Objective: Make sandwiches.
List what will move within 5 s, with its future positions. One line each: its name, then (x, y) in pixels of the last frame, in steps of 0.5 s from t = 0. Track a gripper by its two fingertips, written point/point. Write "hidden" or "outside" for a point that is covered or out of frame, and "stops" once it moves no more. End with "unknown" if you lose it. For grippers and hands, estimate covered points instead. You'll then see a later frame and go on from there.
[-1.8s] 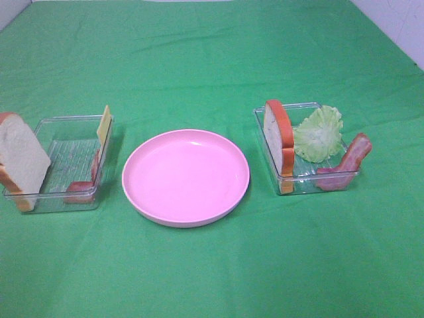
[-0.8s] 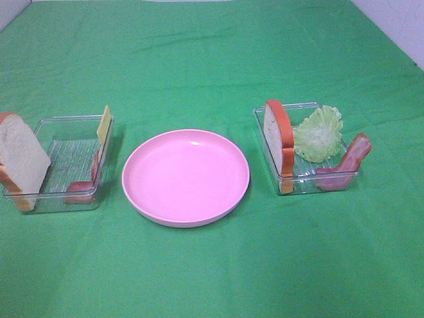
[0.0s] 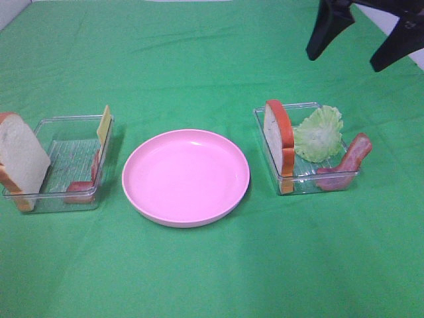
slice of white bread: (279, 145) (279, 145) (279, 145) (279, 145) (282, 147) (286, 145) (291, 134) (292, 96) (239, 103) (194, 127) (171, 148)
right gripper: (311, 59)/(375, 70) (272, 87)/(332, 95) (249, 112)/(306, 117) (251, 133)/(305, 135) (265, 144)/(302, 138) (277, 141)/(304, 129) (284, 131)/(310, 116) (285, 91)/(319, 78) (234, 97)/(279, 96) (193, 120)/(229, 127) (168, 142)/(202, 146)

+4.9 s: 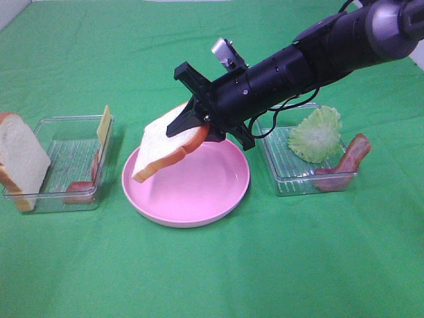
slice of white bread: (171, 141) (174, 158) (178, 164) (185, 169) (192, 174) stops
right gripper: (168, 135)/(202, 140) (171, 152)/(204, 155) (171, 154)/(207, 160) (182, 155)/(220, 163) (202, 148)/(239, 156) (222, 116)/(276, 120) (265, 104)/(321, 106) (312, 97)/(368, 98) (309, 107)/(359, 107) (307, 118)/(354, 119) (309, 123)/(348, 124)

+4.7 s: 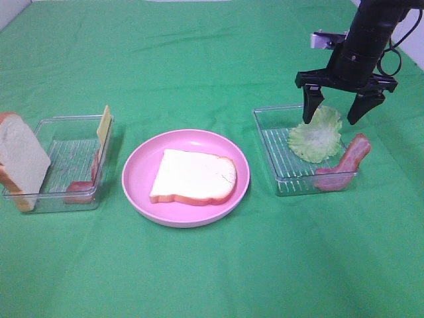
green lettuce leaf: (317, 135) (317, 135) (317, 135) (318, 134) (333, 115) (314, 89) (235, 92) (202, 125) (169, 157) (167, 167) (177, 170)
right gripper: (307, 123)/(351, 124) (312, 123)/(346, 123) (319, 123)/(341, 121) (332, 122)/(336, 122) (339, 99)/(343, 99) (316, 72)/(319, 73) (240, 72)/(244, 74) (203, 106)/(207, 108) (167, 140)/(170, 142) (161, 151)/(178, 150) (166, 153)/(202, 148)

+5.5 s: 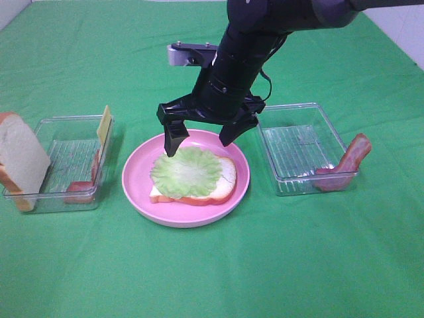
bacon strip: (346, 166) (346, 166) (346, 166) (346, 166) (346, 166) (346, 166) (346, 166) (345, 166) (334, 144) (271, 107) (174, 115)
right gripper: (170, 156)/(224, 146) (203, 128)/(264, 111) (302, 91)/(369, 88) (333, 117)/(399, 119) (326, 140)/(386, 141) (325, 156)/(373, 157) (339, 159)/(364, 159) (352, 158)/(360, 157) (345, 133)/(349, 133) (278, 93)/(281, 95) (171, 97)/(175, 99)

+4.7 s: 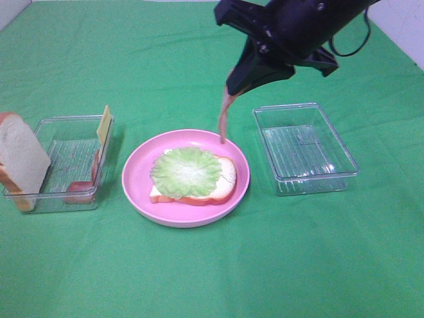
bacon strip: (225, 106) (152, 121) (136, 144) (162, 164) (184, 166) (191, 167) stops
right gripper: (229, 92)/(232, 95) (148, 101)/(152, 103) (136, 129)/(140, 131) (179, 153)/(183, 154) (192, 156)/(214, 152) (210, 145)/(254, 139) (266, 116)/(318, 114) (322, 87)/(382, 88) (383, 138)/(423, 139) outside outside

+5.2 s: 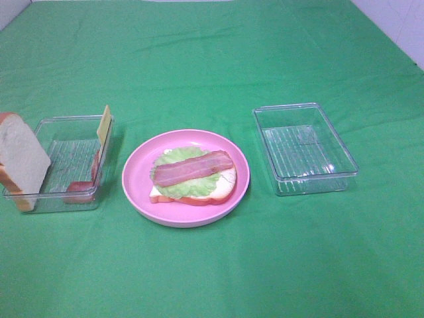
left gripper: outside outside outside outside outside (0, 134)/(67, 144) (27, 149)/(94, 159) (57, 166)/(124, 175) (71, 171)/(126, 179) (78, 173)/(121, 179) (78, 173)/(121, 179)

